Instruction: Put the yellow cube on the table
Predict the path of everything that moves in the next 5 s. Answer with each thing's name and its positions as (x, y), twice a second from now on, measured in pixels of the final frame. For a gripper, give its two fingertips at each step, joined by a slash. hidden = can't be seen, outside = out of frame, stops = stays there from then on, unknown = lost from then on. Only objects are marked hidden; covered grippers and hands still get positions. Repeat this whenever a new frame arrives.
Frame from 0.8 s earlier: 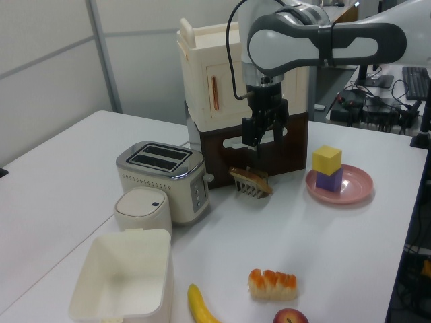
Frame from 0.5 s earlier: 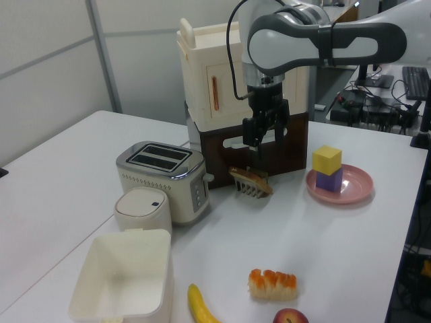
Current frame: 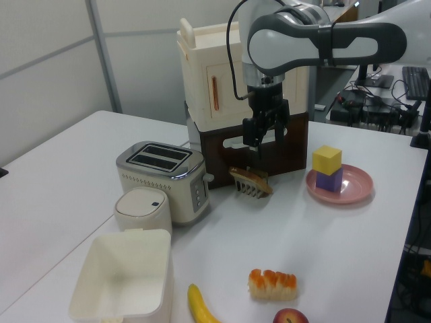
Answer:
yellow cube: (327, 160) (327, 160) (327, 160) (327, 160) (327, 160) (327, 160) (326, 158) (320, 160) (283, 192) (266, 231) (266, 231)
gripper: (279, 143)/(258, 158) (281, 147)/(260, 162) (279, 169)/(262, 187) (281, 204)/(268, 229) (305, 152)/(286, 171) (338, 141)/(319, 158) (346, 150)/(329, 167) (331, 157)/(321, 168) (288, 190)/(273, 207) (255, 212)/(233, 235) (245, 195)/(223, 217)

